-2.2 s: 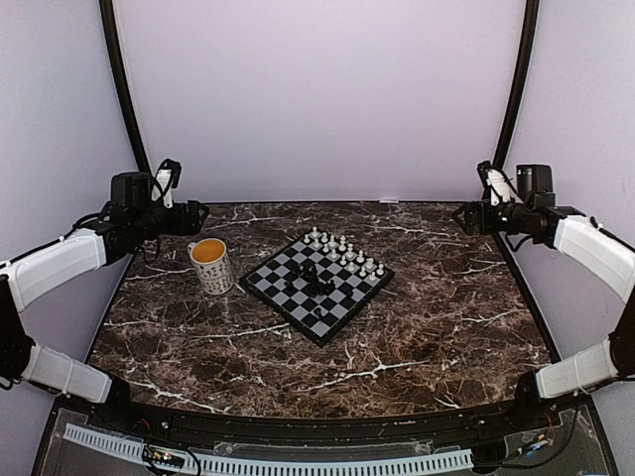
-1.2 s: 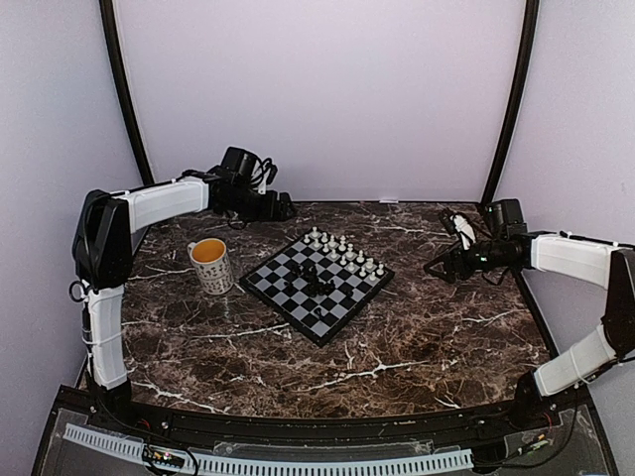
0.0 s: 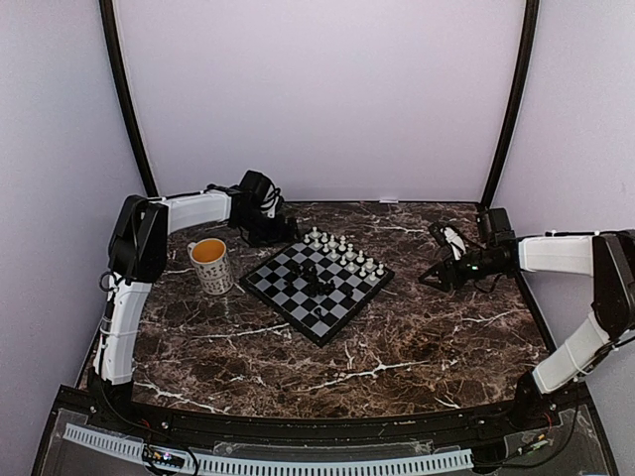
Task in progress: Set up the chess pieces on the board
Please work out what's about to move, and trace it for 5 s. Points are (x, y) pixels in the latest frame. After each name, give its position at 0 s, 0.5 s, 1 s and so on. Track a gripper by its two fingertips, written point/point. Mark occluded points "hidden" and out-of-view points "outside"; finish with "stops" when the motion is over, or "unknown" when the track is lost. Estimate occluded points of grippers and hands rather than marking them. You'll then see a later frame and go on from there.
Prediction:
chessboard: (317, 286) (317, 286) (323, 295) (330, 304) (349, 318) (358, 322) (368, 325) stops
black chess pawn: (319, 312) (319, 312) (332, 324) (347, 335) (382, 348) (395, 350) (407, 353) stops
black chess pawn: (293, 274) (293, 274) (299, 282) (306, 295) (328, 312) (336, 319) (343, 325) stops
black chess pawn: (349, 294) (349, 294) (360, 300) (372, 306) (394, 314) (402, 316) (410, 317) (411, 317) (411, 317) (411, 317) hidden
black chess pawn: (290, 286) (290, 286) (299, 294) (307, 309) (331, 324) (340, 338) (350, 352) (345, 347) (339, 341) (336, 335) (342, 334)
left gripper: (300, 237)/(299, 234) (302, 243)/(301, 240) (302, 255)/(302, 251) (302, 278)/(303, 274) (308, 301)/(310, 297) (304, 320)/(307, 316) (299, 339)/(303, 336) (303, 313)/(307, 310) (308, 283)/(311, 280) (312, 256)/(314, 253) (307, 245)/(308, 242)
right gripper: (418, 281)/(420, 278) (417, 282)/(419, 279) (416, 284)/(418, 281) (415, 285)/(417, 282) (414, 286)/(416, 283) (418, 281)/(420, 278) (422, 277)/(424, 274) (420, 298)/(422, 294) (417, 321)/(419, 316) (412, 338)/(414, 332) (412, 351)/(415, 343)

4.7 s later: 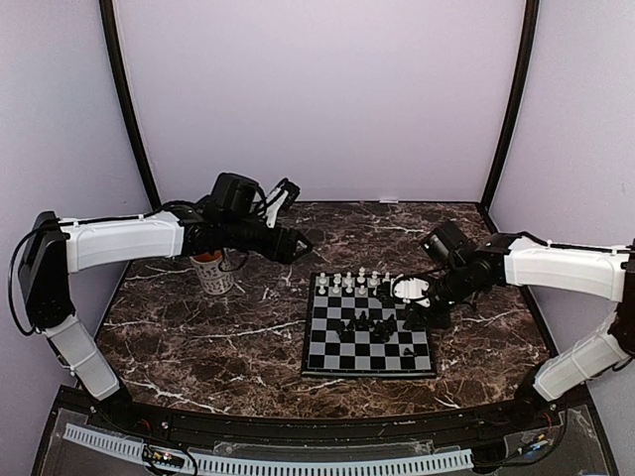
black chess pawn: (408, 353) (408, 353) (408, 353) (408, 353) (407, 352) (395, 335) (352, 235) (334, 184) (331, 179) stops
black chess pawn: (340, 334) (339, 336) (331, 341) (332, 349) (334, 355) (333, 354) (331, 348) (331, 341) (334, 336) (333, 338) (331, 342)
left gripper: (311, 248)/(312, 245) (307, 244)/(308, 242) (307, 243)/(308, 241) (307, 243)/(308, 241) (308, 244)/(309, 241) (309, 247)/(307, 242) (303, 212)/(275, 197) (330, 195)/(302, 188) (341, 182)/(316, 178) (343, 180)/(319, 177) (339, 179)/(323, 178)
right gripper: (404, 329)/(407, 322) (413, 355)/(416, 347) (412, 358)/(414, 349) (405, 359)/(409, 350) (401, 355)/(405, 350) (392, 335)/(395, 332) (347, 230)/(348, 227) (326, 175)/(326, 171) (323, 169)/(323, 165) stops

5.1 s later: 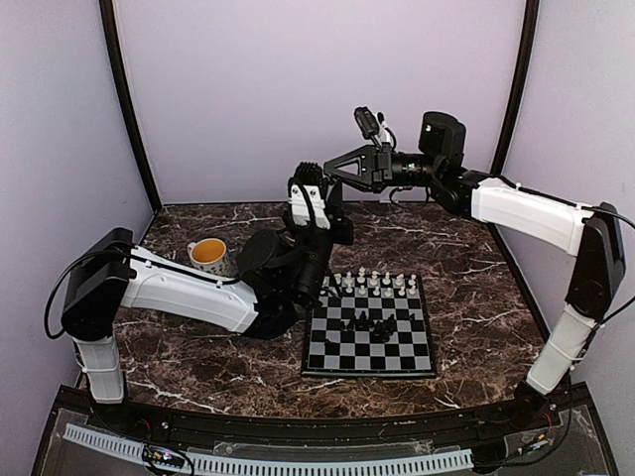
black chess pawn: (330, 178) (328, 170) (323, 154) (329, 215) (324, 311) (314, 353) stops
left gripper: (338, 179)/(323, 178) (332, 173)/(325, 172) (327, 160)/(321, 158) (329, 221)/(329, 217) (321, 314)/(326, 311) (311, 354)/(316, 353) (311, 356)/(316, 355) (311, 357)/(316, 356) (311, 358)/(316, 357) (311, 360)/(317, 359) (308, 359)/(322, 362)
right gripper: (323, 169)/(323, 165) (348, 165)/(348, 158) (407, 149)/(407, 143) (435, 178)/(436, 173) (437, 210)/(438, 206) (437, 214)/(438, 210) stops

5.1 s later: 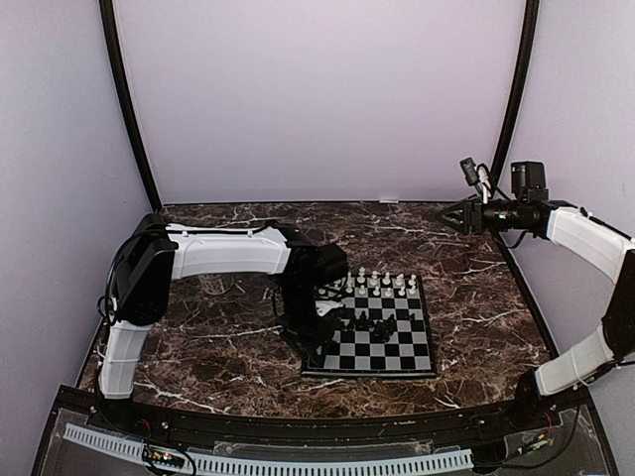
black chess pawn: (343, 325) (343, 325) (343, 325) (343, 325) (343, 325) (343, 325) (343, 325) (346, 326) (363, 328) (381, 330) (417, 344)
left gripper: (308, 359)/(322, 362) (308, 283)/(317, 282) (267, 225)/(268, 219) (256, 209)/(257, 203) (245, 192)/(246, 186) (239, 182)/(239, 176) (241, 184)/(241, 178) (242, 185)/(243, 179) (244, 187)/(245, 181) (245, 189)/(246, 183) (248, 194)/(249, 188)
right gripper: (436, 216)/(437, 212) (417, 241)/(418, 236) (366, 307)/(369, 301) (354, 313)/(358, 307) (343, 318)/(347, 313) (335, 325)/(341, 319) (340, 328)/(344, 323) (344, 328)/(347, 325) (361, 330)/(365, 326) (379, 332)/(383, 328) (415, 344)/(418, 340)

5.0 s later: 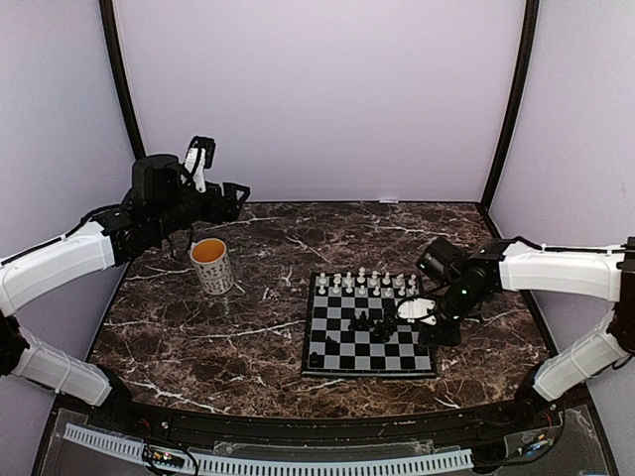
black chess pawn: hidden hidden hidden (411, 317) (411, 317) (411, 317) (411, 317) (410, 315) (403, 305) (391, 291) (385, 286)
left gripper: (248, 194)/(249, 188) (250, 196)/(251, 190) (251, 199)/(252, 193) (253, 201)/(254, 195) (255, 203)/(256, 197) (257, 205)/(258, 199) (259, 207)/(260, 202) (264, 211)/(265, 206) (290, 229)/(291, 223) (353, 261)/(354, 254) (379, 280)/(379, 272)
right gripper: (419, 345)/(422, 341) (417, 347)/(421, 343) (416, 350)/(421, 345) (415, 332)/(419, 326) (413, 319)/(417, 313) (411, 321)/(415, 314) (410, 321)/(413, 316) (409, 318)/(412, 314) (403, 306)/(405, 302) (390, 291)/(391, 287) (385, 287)/(386, 283)

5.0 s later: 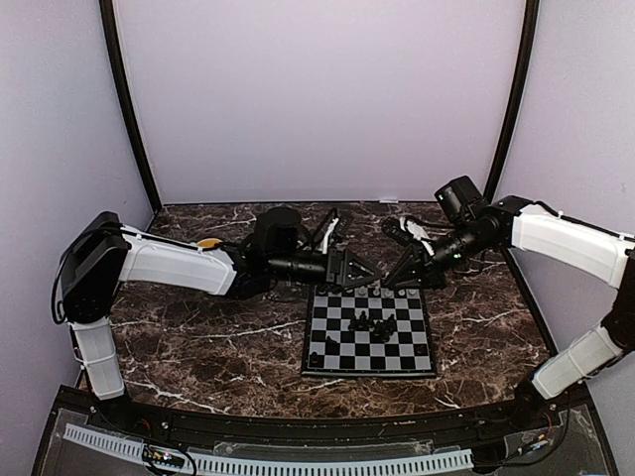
black chess pawn: (385, 286) (384, 285) (384, 285) (385, 285) (404, 281) (410, 328) (407, 340) (404, 346) stops
left gripper: (379, 280)/(379, 272) (385, 281)/(385, 273) (387, 282)/(387, 277) (388, 283)/(388, 279) (403, 280)/(406, 277) (409, 329)/(413, 326) (405, 341)/(411, 339) (401, 347)/(407, 345) (401, 350)/(407, 347) stops
right gripper: (385, 287)/(386, 283) (384, 286)/(385, 282) (384, 286)/(385, 282) (389, 290)/(386, 280) (441, 259)/(439, 252) (441, 264)/(440, 258) (439, 264)/(439, 259) stops

